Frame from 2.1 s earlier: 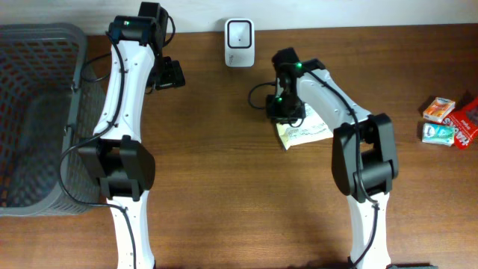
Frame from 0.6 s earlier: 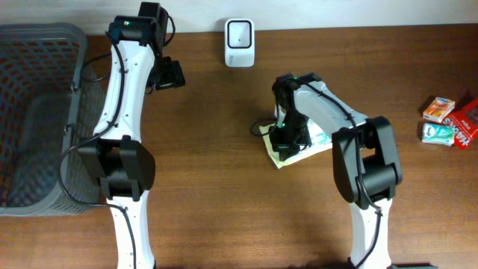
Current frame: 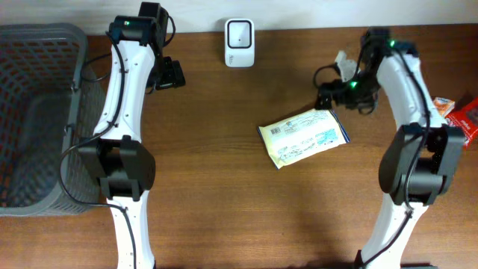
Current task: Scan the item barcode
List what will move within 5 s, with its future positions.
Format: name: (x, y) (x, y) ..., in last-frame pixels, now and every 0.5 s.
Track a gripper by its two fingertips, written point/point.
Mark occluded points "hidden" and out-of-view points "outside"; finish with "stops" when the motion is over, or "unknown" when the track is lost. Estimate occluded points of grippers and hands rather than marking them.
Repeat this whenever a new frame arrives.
yellow snack bag: (303, 138) (290, 136) (278, 131) (267, 126) (264, 125) (264, 124) (256, 117) (260, 117) (252, 78) (243, 65) (235, 52)
robot's right gripper: (317, 109)/(346, 107) (319, 132)/(319, 132) (366, 78)/(367, 78) (240, 111)/(250, 108) (275, 106)/(302, 123) (258, 127)/(275, 147) (275, 123)/(275, 124) (260, 112)/(289, 122) (263, 76)/(263, 76) (244, 37)/(244, 37) (243, 53)/(244, 53)

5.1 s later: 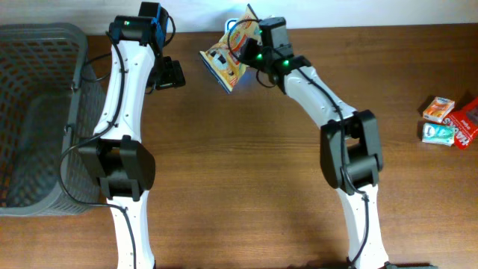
yellow snack bag: (233, 49) hidden hidden hidden (463, 142) stops
robot's left gripper: (138, 95)/(174, 87) (139, 95)/(175, 87) (139, 95)/(175, 86) (138, 95)/(174, 86) (138, 95)/(174, 87) (138, 95)/(174, 87) (138, 95)/(174, 87) (138, 95)/(174, 87) (138, 95)/(174, 87) (138, 95)/(174, 87) (166, 64)/(206, 60)
robot's right gripper: (247, 49)/(247, 49) (458, 90)/(458, 90) (473, 92)/outside (377, 125)/(412, 148) (343, 153)/(379, 166) (327, 161)/(362, 161) (335, 160)/(369, 160) (339, 162)/(378, 161) stops

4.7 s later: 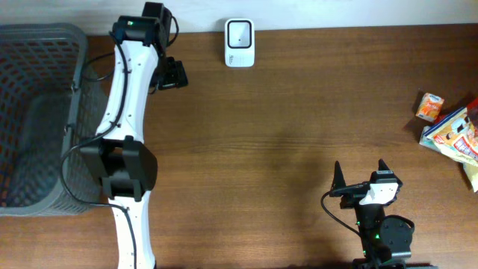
robot's left gripper: (141, 94)/(177, 87) (175, 77)/(215, 76) (152, 151)/(192, 148) (117, 180)/(158, 171) (124, 171)/(163, 167) (118, 173)/(158, 169) stops

